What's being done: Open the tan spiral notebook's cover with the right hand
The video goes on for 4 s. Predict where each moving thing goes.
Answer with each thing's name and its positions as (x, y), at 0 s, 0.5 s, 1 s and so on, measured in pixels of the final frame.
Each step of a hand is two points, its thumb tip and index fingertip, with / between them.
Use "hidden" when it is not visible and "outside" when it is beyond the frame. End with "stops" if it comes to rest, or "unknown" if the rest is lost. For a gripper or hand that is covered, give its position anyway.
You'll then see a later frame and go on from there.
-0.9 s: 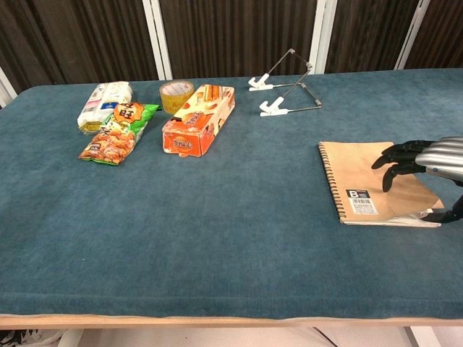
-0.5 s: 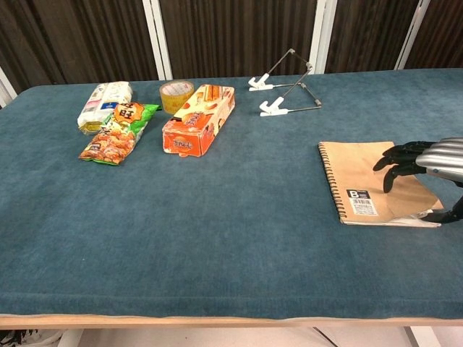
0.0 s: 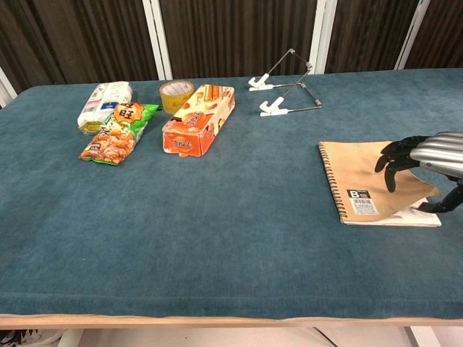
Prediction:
tan spiral notebook: (375, 184) (371, 184) (358, 178) (341, 165) (329, 154) (316, 149) (304, 149) stops
right robot hand: (417, 208)/(391, 191) (404, 193)/(390, 183) (376, 170)/(363, 157) (336, 138)/(323, 125) (302, 119)/(291, 109) (282, 120)/(262, 97) (268, 126)/(238, 75) (309, 134)/(283, 67) (380, 153)/(352, 69)

